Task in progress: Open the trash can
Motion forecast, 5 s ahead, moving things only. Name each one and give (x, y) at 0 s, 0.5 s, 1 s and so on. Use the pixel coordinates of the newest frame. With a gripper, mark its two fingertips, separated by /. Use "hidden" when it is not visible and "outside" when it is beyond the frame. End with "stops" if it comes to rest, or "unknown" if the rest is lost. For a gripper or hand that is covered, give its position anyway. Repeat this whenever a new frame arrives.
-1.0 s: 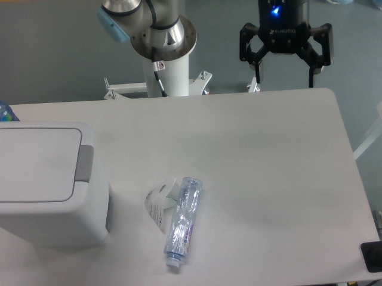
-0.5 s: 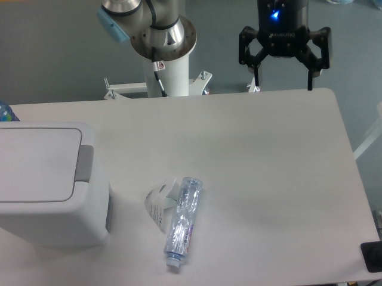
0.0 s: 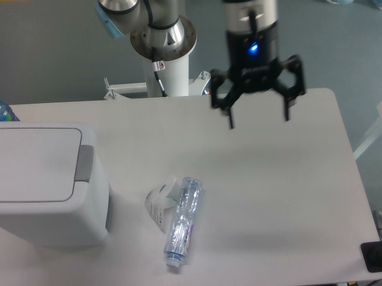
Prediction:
gripper: (285, 116)/(235, 125) (218, 151)/(170, 156) (171, 168)/(124, 176) (146, 173)/(98, 179) (129, 170)/(82, 174) (127, 169)/(80, 173) (127, 169)/(79, 173) (130, 170)/(83, 177) (131, 171)/(85, 177) stops

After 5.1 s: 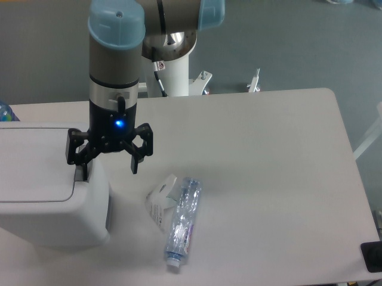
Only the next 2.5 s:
gripper: (131, 173)/(85, 179) (134, 173)/(88, 180) (134, 173)/(88, 180) (134, 174)/(89, 181) (140, 173)/(94, 180) (207, 154)/(157, 163)

